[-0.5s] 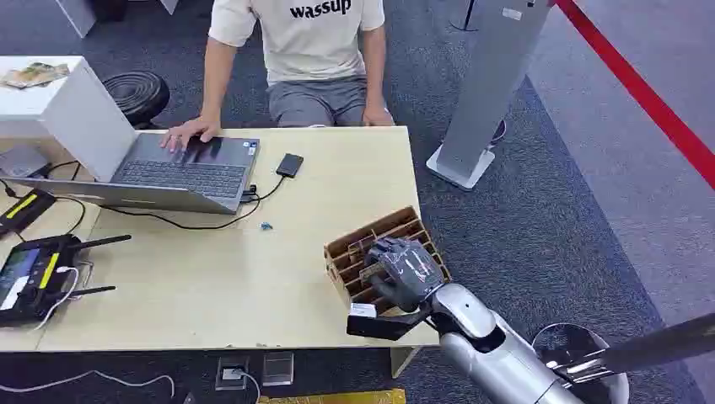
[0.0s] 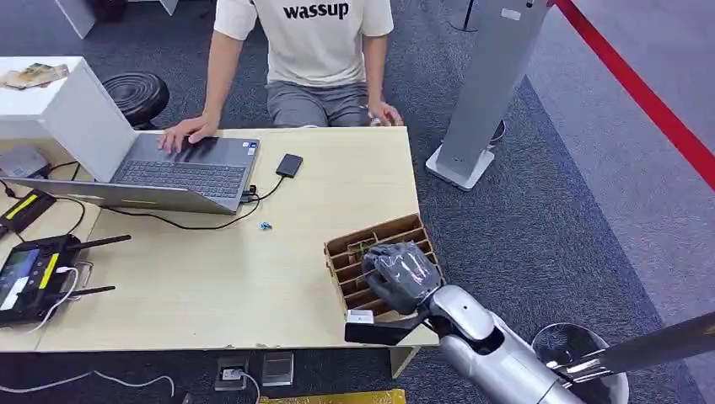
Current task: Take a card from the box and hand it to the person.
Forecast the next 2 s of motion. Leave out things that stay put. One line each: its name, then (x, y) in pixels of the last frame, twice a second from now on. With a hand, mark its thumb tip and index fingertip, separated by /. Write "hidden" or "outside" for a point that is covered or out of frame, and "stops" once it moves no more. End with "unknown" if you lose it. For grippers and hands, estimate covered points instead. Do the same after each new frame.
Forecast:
small thin card: (370, 273) (372, 271) (392, 239) (396, 196) (398, 170)
dark gray robot hand: (370, 279)/(364, 267) (370, 276)/(366, 264) (391, 246)/(385, 233) (396, 202)/(395, 191) (399, 176)/(401, 165)
human hand on the right: (372, 118)/(388, 125) (383, 160)/(400, 172) (374, 165)/(380, 190) (377, 168)/(385, 181) (379, 170)/(389, 175)

